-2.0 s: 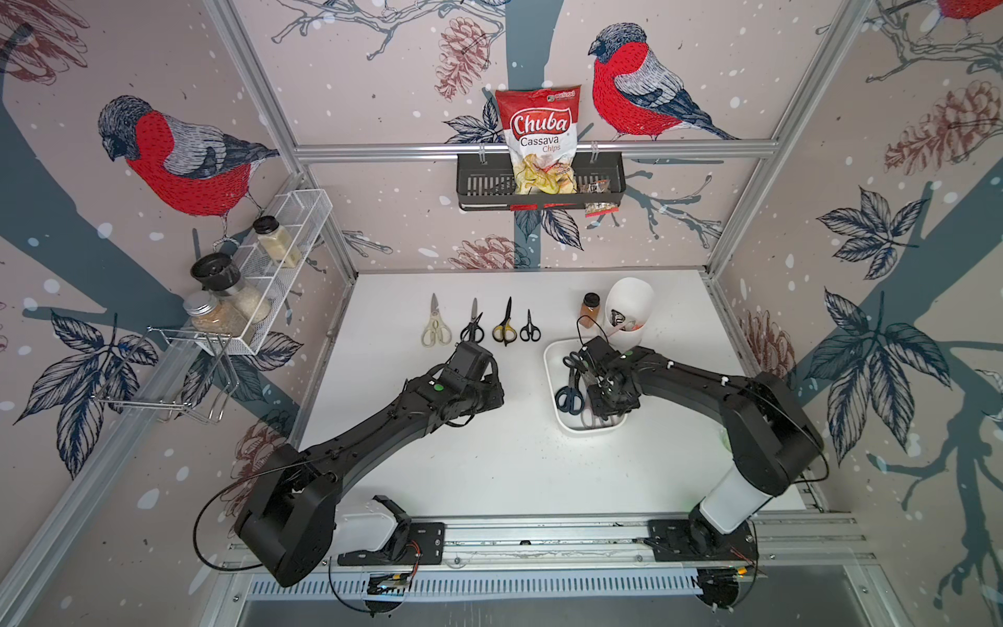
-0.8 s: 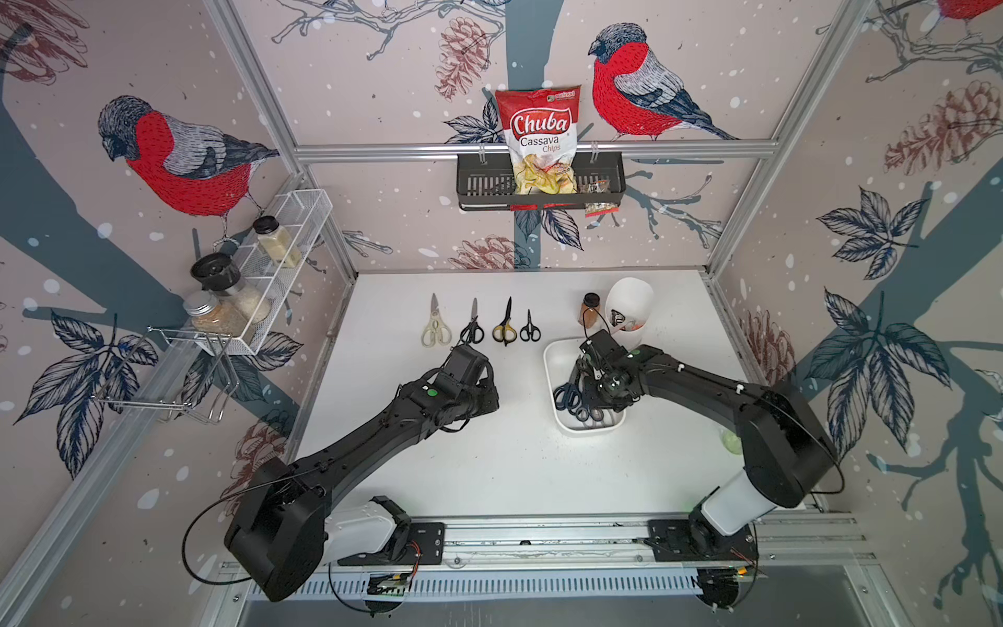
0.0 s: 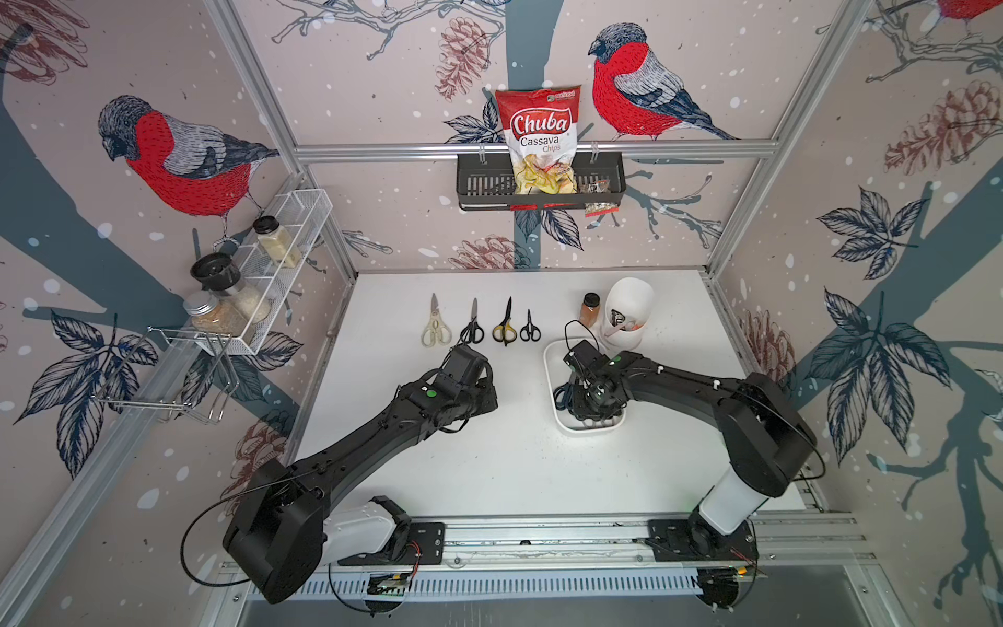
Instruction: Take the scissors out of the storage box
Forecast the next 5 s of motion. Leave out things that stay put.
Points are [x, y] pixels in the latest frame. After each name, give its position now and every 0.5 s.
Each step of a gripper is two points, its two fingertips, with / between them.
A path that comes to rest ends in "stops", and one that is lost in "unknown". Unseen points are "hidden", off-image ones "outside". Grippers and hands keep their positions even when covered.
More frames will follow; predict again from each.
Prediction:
small blue scissors: hidden hidden hidden hidden hidden [458, 383] [442, 397] stops
robot's left gripper: [486, 398]/[495, 395] [476, 400]/[485, 397] [474, 403]/[483, 400] [463, 403]/[471, 399] [428, 399]/[435, 393] [404, 398]/[412, 390] [389, 390]/[398, 383] [389, 390]/[398, 383] [390, 390]/[399, 383] [421, 395]/[431, 390] [455, 406]/[465, 401]
robot's right gripper: [581, 413]/[592, 413] [581, 414]/[590, 414] [588, 403]/[594, 404] [583, 396]/[590, 397] [531, 390]/[537, 390] [452, 392]/[459, 392] [438, 410]/[444, 410] [430, 408]/[440, 410] [421, 391]/[435, 394] [474, 363]/[488, 368] [563, 359]/[574, 363]

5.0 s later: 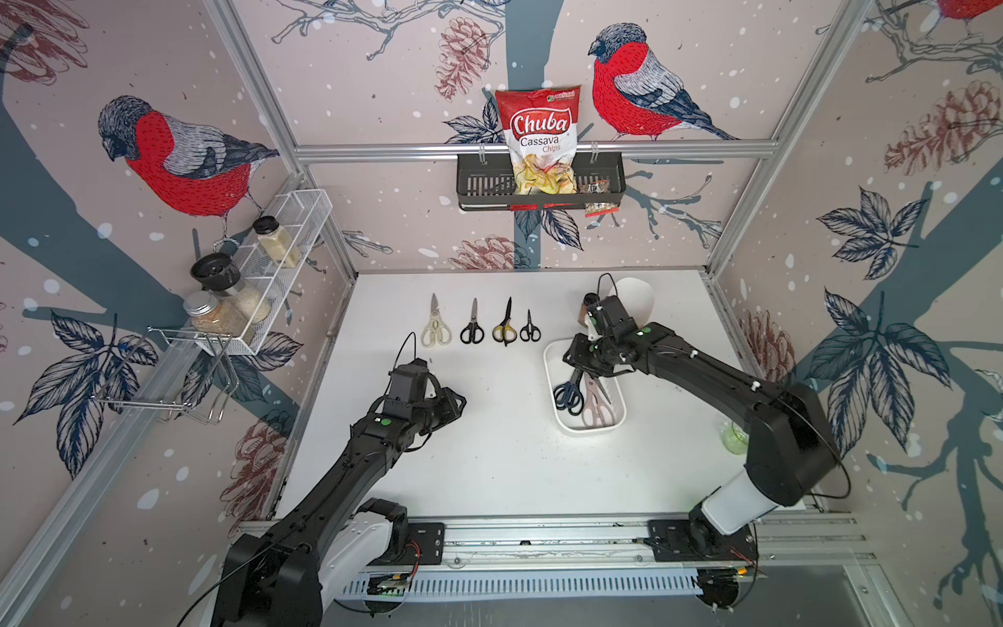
large dark blue scissors: [570, 387] [570, 387] [570, 387] [571, 386] [572, 386] [564, 384] [524, 392] [484, 396] [473, 397] stops
robot's left gripper: [455, 406]/[465, 401] [463, 408]/[473, 402] [460, 406]/[469, 400] [457, 409]/[467, 403] [456, 411]/[465, 405] [452, 416]/[461, 409] [432, 410]/[441, 401] [423, 411]/[431, 401] [423, 412]/[431, 403] [424, 413]/[433, 404] [444, 415]/[455, 408]
robot's right gripper: [563, 359]/[574, 363] [584, 388]/[594, 392] [576, 394]/[584, 396] [573, 395]/[579, 397] [579, 396]/[581, 396] [576, 397]/[578, 398] [538, 401]/[540, 400] [492, 402]/[494, 401] [482, 406]/[485, 405] [477, 401]/[487, 397] [528, 376]/[540, 377]

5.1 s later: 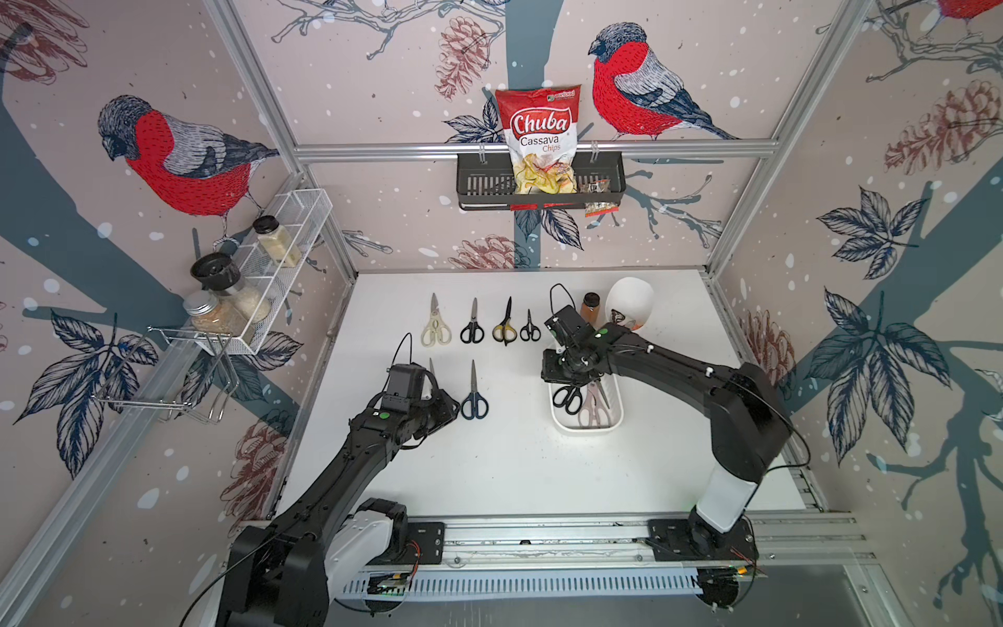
large black scissors: [572, 392] [572, 392] [571, 392] [574, 393] [577, 393] [581, 385] [576, 381] [547, 384] [513, 396] stops
robot's left gripper: [449, 413]/[459, 406] [464, 400]/[475, 395] [455, 404]/[466, 398] [449, 405]/[461, 399] [448, 405]/[460, 399] [448, 406]/[460, 400] [449, 404]/[460, 398] [444, 400]/[454, 392] stops
robot's right gripper: [541, 376]/[554, 378] [565, 391]/[579, 395] [560, 397]/[574, 401] [567, 400]/[579, 404] [574, 399]/[580, 401] [573, 389]/[580, 391] [573, 384]/[580, 385] [539, 387]/[546, 387] [506, 406]/[512, 406] [504, 405]/[510, 404] [507, 384]/[519, 384]

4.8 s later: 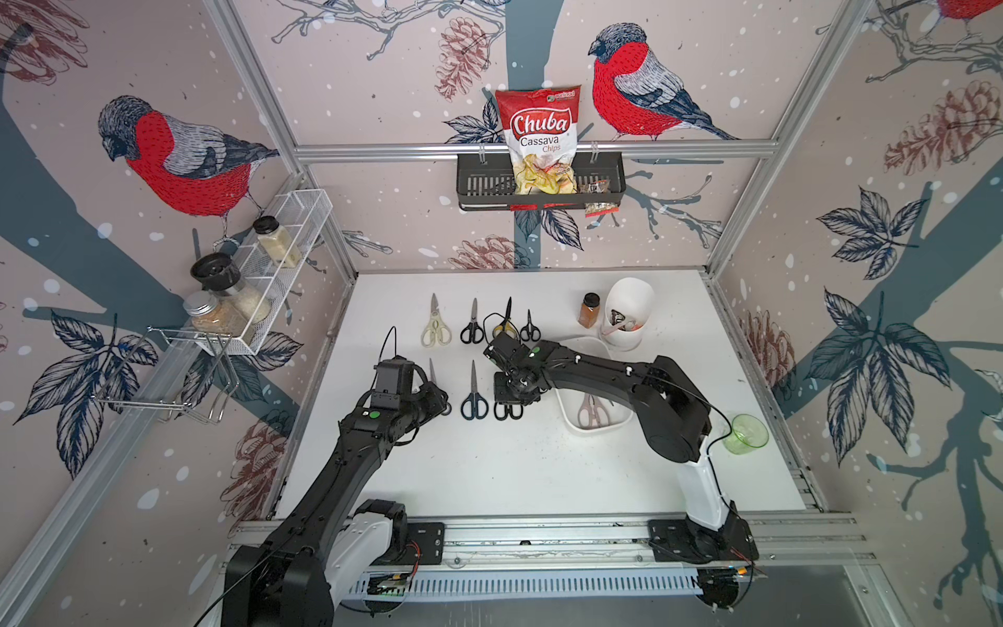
small black scissors: [596, 376] [596, 376] [596, 376] [596, 376] [596, 376] [598, 371] [591, 367] [573, 365] [534, 395] [522, 442] [520, 452]
robot's left gripper: [435, 403]/[446, 395] [444, 401]/[455, 394] [461, 392]/[472, 386] [459, 393]/[470, 386] [457, 398]/[468, 391] [455, 397]/[466, 390] [455, 399]/[466, 392] [455, 401]/[466, 394] [432, 387]/[442, 379] [427, 391]/[437, 383] [426, 400]/[437, 392]
robot's right gripper: [500, 398]/[512, 398] [542, 368]/[554, 370] [578, 362]/[589, 363] [575, 363]/[585, 364] [575, 364]/[581, 365] [578, 364]/[579, 364] [577, 352]/[578, 352] [559, 345]/[561, 345] [500, 385]/[501, 384] [493, 445]/[494, 444] [491, 464]/[492, 462]

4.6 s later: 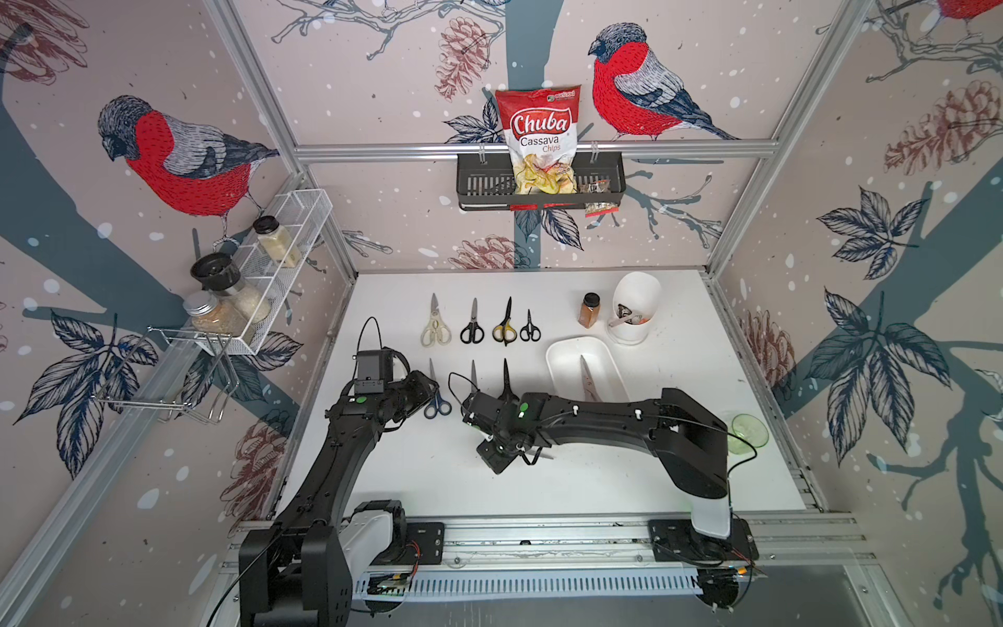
small black scissors: [522, 451] [519, 453] [517, 454] [514, 455] [514, 455] [514, 456] [518, 453] [519, 452] [527, 450] [529, 430] [518, 412]
robot's left gripper: [427, 393]/[437, 385] [426, 400]/[437, 391] [437, 402]/[448, 395] [458, 414]/[470, 410] [474, 425]/[486, 423] [486, 435]/[498, 436] [494, 453]/[505, 456] [495, 453]/[500, 455] [506, 456]/[506, 456] [520, 437]/[521, 437] [500, 423]/[501, 423]
robot's right gripper: [492, 456]/[493, 455] [491, 464]/[493, 462] [492, 454]/[502, 445] [514, 471]/[523, 470] [525, 457]/[534, 458] [538, 434]/[547, 434] [554, 383]/[563, 385] [574, 385]/[584, 387] [580, 379]/[590, 381] [579, 369]/[588, 372] [558, 376]/[569, 378]

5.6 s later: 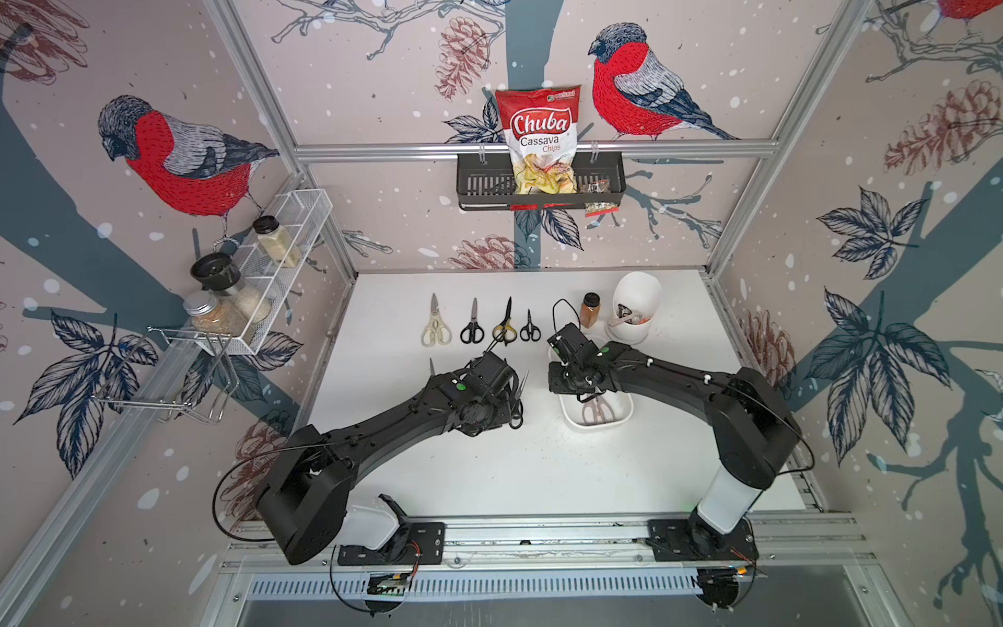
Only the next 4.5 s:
white storage box: [592, 386] [614, 389] [616, 389] [616, 389] [616, 389] [617, 389] [636, 391] [645, 392] stops
small black scissors: [514, 403] [528, 398] [545, 397] stops
pink scissors: [596, 400] [614, 404] [617, 404] [617, 404] [617, 404] [617, 404] [636, 408] [647, 410] stops
robot's left gripper: [497, 417]/[498, 417] [512, 412]/[513, 412] [535, 409]/[536, 408] [535, 410]/[536, 409] [531, 410]/[540, 406] [513, 378]/[523, 373] [487, 388]/[498, 383] [495, 382]/[507, 378] [494, 380]/[506, 377] [485, 379]/[496, 376]
robot's right gripper: [553, 383]/[561, 384] [575, 385]/[578, 386] [583, 360]/[598, 364] [599, 356]/[613, 361] [595, 366]/[609, 371] [569, 376]/[583, 377] [593, 382]/[597, 382] [606, 378]/[623, 381] [632, 414]/[648, 421] [628, 418]/[642, 426]

